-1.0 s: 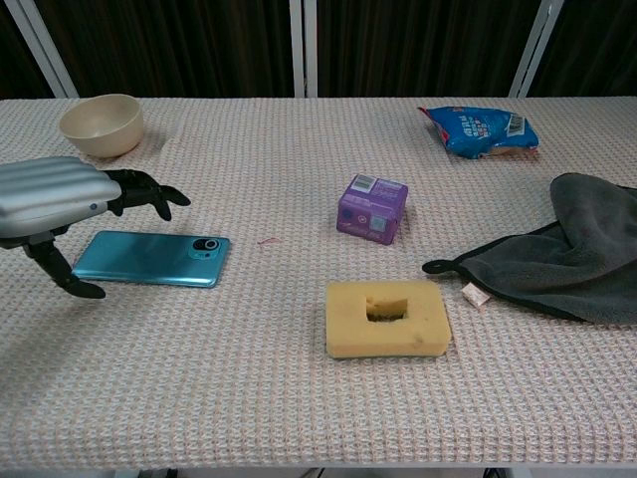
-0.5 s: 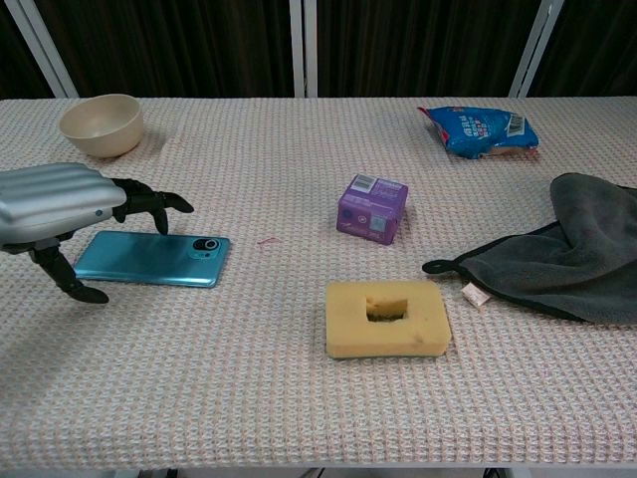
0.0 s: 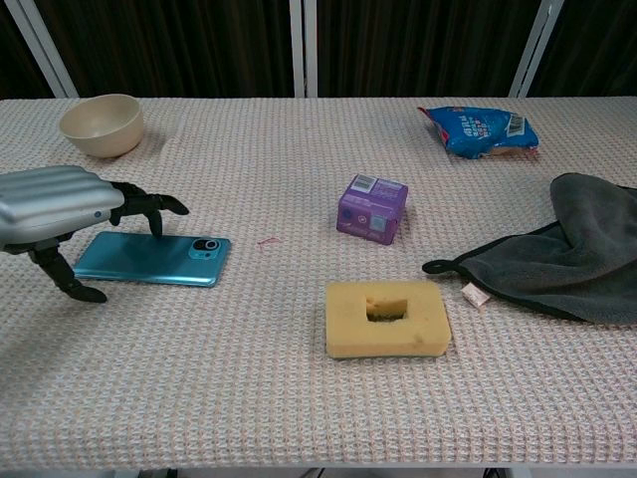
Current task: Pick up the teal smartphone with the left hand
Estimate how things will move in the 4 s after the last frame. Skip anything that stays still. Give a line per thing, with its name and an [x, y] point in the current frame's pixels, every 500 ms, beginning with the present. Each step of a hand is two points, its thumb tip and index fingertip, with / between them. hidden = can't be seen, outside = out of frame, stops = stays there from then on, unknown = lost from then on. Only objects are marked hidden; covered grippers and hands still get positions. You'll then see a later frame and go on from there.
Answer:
teal smartphone: [152, 259] [154, 259] [155, 257] [157, 253] [160, 239] [173, 213] [188, 199] [200, 202] [205, 203]
silver and black robot hand: [105, 300]/[188, 212] [122, 285]/[198, 208] [138, 282]/[205, 209] [148, 273]/[188, 233] [156, 252]/[159, 234] [165, 219]/[161, 201] [168, 197]/[194, 167] [131, 171]/[174, 82] outside

